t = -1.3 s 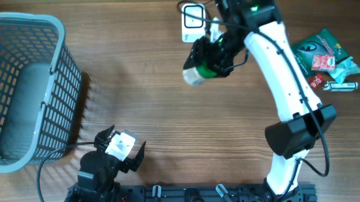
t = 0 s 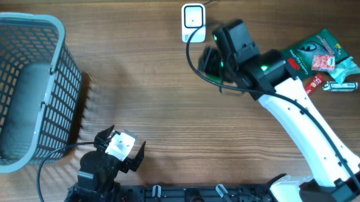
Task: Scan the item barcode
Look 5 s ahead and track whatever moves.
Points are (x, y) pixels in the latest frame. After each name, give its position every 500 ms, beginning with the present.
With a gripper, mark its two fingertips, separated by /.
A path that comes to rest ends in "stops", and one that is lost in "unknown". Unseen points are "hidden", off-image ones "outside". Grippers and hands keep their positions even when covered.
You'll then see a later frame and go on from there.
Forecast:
small jar with green lid: (214, 72) hidden hidden hidden (324, 109) (324, 105) stops
right gripper: (201, 67)/(223, 90) (179, 20)/(209, 25) (179, 24)/(209, 26) (236, 46)/(262, 53) (313, 95)/(331, 118) outside outside (344, 66)/(359, 70) (288, 94)/(331, 84) (271, 98)/(305, 94) (266, 100)/(298, 98)

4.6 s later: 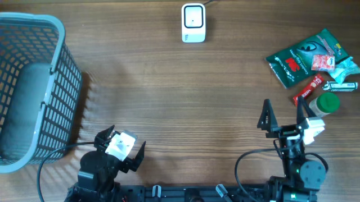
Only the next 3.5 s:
left gripper: (114, 125)/(145, 141) (114, 125)/(145, 141) (114, 121)/(146, 137) (107, 107)/(142, 117) (94, 105)/(130, 107) (86, 106)/(123, 105) stops
right gripper: (267, 99)/(300, 96) (265, 100)/(297, 99) (264, 101)/(294, 102) stops

